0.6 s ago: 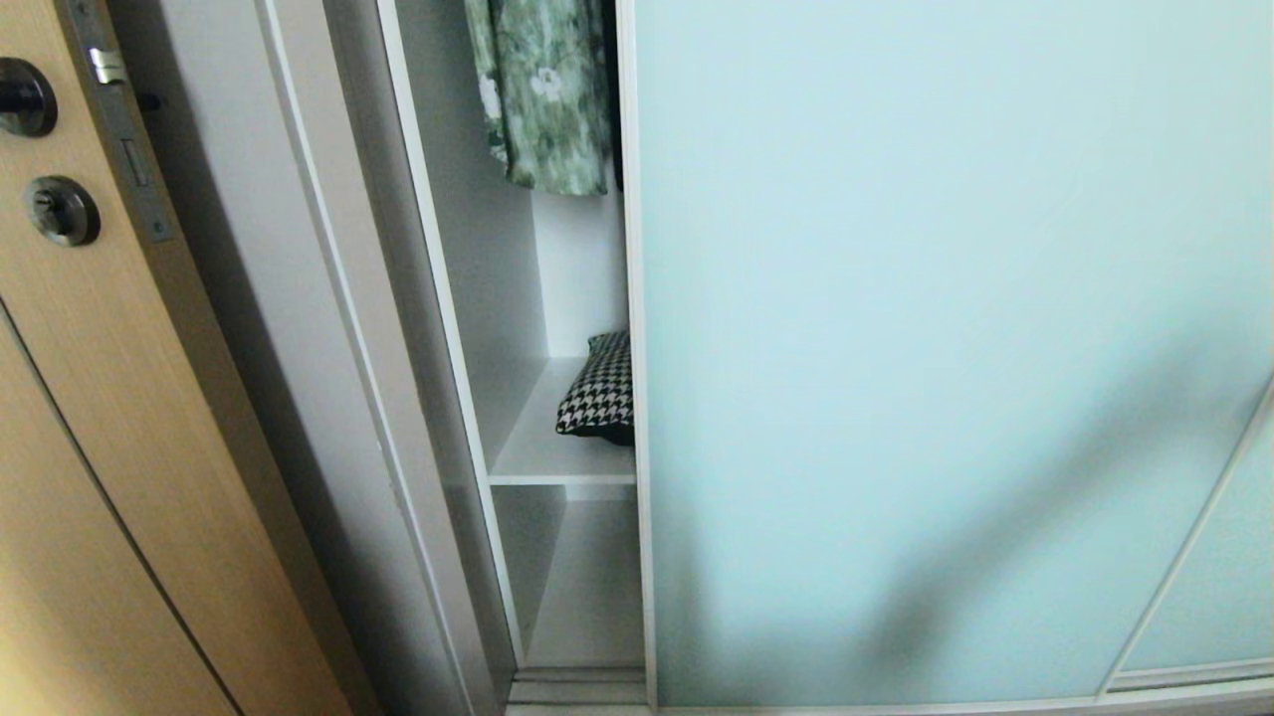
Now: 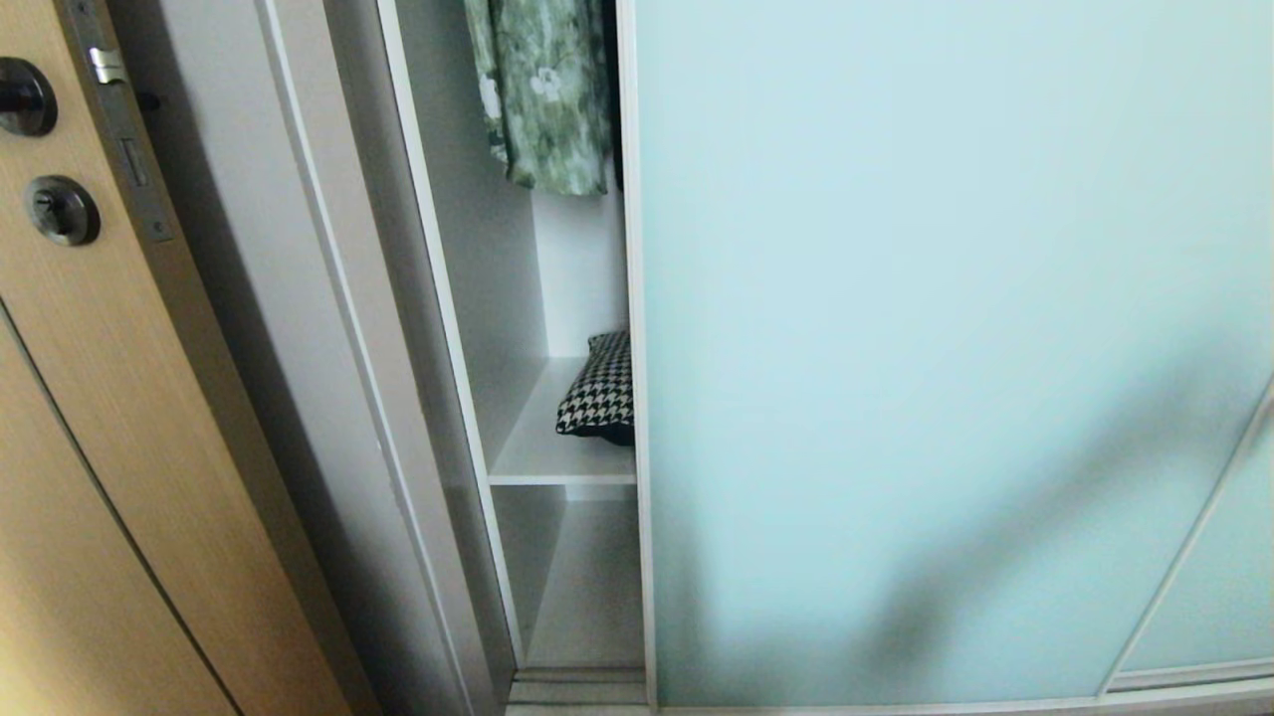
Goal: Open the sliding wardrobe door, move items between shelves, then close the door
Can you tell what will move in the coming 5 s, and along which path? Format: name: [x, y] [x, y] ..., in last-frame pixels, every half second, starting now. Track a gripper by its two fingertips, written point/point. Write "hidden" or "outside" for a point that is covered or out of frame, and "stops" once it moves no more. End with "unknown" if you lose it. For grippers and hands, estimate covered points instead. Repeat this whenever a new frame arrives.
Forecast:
pale blue sliding wardrobe door: [944, 342] [944, 342] [942, 342] [933, 341] [918, 339] [891, 336] [862, 333] [832, 331] [806, 329] [792, 328] [787, 328]
robot's right gripper: outside [1269, 442]/[1270, 442] [1239, 446]/[1240, 447] [1212, 440]/[1213, 441] [1191, 436]/[1192, 437] [1173, 430]/[1174, 431] [1152, 417]/[1153, 418] [1135, 409]/[1136, 410] [1136, 418]/[1137, 419] [1228, 382]/[1229, 383] outside

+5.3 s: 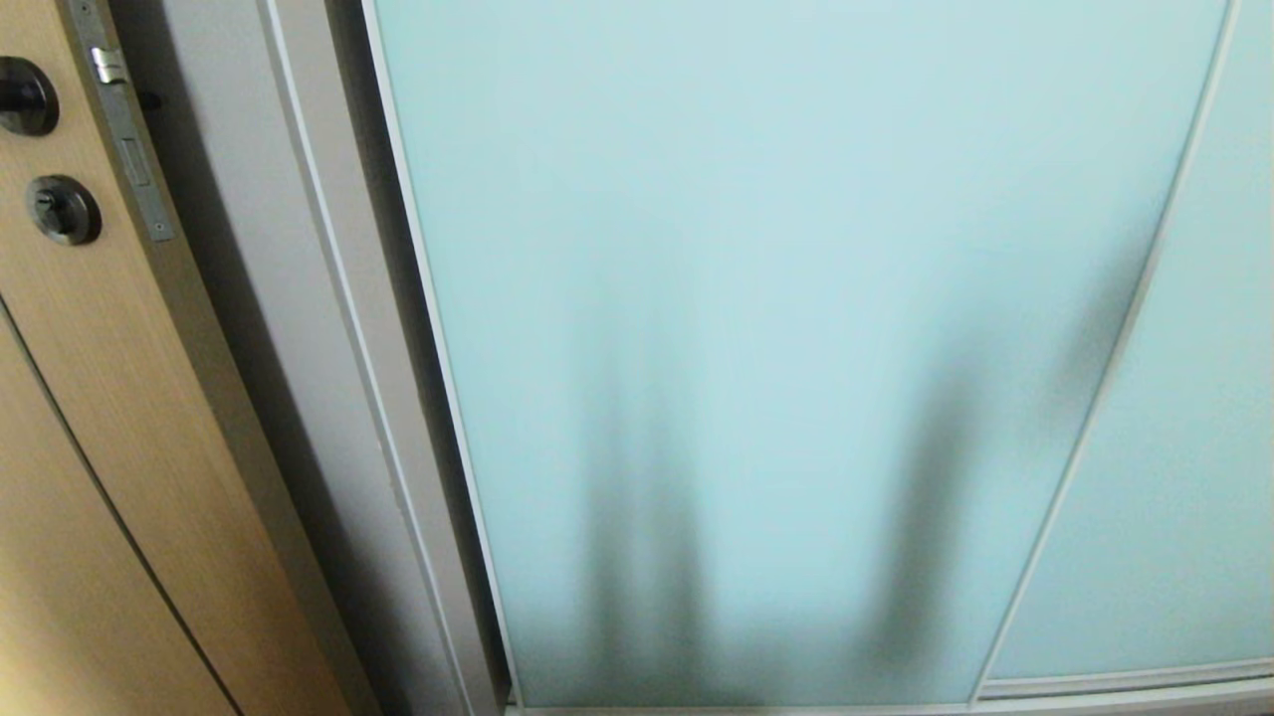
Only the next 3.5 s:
robot's right gripper: outside [1240, 507]/[1242, 507] outside outside stops

